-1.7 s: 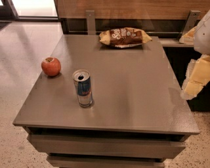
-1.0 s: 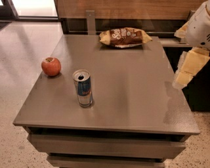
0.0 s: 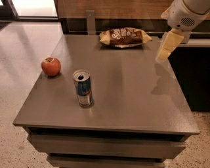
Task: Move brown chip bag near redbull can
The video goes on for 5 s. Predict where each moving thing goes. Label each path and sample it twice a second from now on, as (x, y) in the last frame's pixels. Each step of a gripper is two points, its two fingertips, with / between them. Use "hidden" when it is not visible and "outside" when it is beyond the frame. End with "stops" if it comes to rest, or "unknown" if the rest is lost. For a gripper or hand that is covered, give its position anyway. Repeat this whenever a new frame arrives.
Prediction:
robot gripper: (159, 61)/(162, 16) (156, 56)/(152, 15) (152, 54)/(147, 14) (148, 54)/(144, 15) (143, 53)/(140, 15) (140, 51)/(140, 13) (137, 49)/(139, 11) (134, 48)/(137, 13) (132, 46)/(134, 18) (130, 40)/(130, 28) (130, 37)/(129, 29)

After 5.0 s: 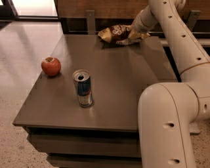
brown chip bag: (123, 35) (121, 32) (119, 29) (118, 27) (118, 27) (114, 28) (107, 33) (107, 34) (105, 35) (99, 41) (92, 47)
robot gripper: (130, 37)/(129, 29) (128, 30)/(127, 23) (126, 23)/(125, 17) (125, 18)/(124, 14) (124, 19)/(123, 14) (120, 19)/(120, 14) (115, 23)/(115, 17) (115, 23)/(115, 18) (114, 25)/(114, 20) (107, 31)/(108, 25) (100, 37)/(102, 31)

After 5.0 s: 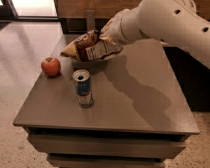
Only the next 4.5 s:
brown chip bag: (92, 47) (92, 51) (92, 55) (92, 59) (93, 62) (94, 65) (96, 67) (97, 68) (97, 70) (98, 72)
robot gripper: (100, 37)/(102, 31) (100, 41)/(102, 36) (100, 46)/(102, 40) (101, 51)/(102, 45) (102, 56)/(103, 51) (103, 61)/(104, 55) (104, 63)/(106, 57) (105, 67)/(107, 56) (105, 75)/(110, 50) (104, 84)/(112, 43)

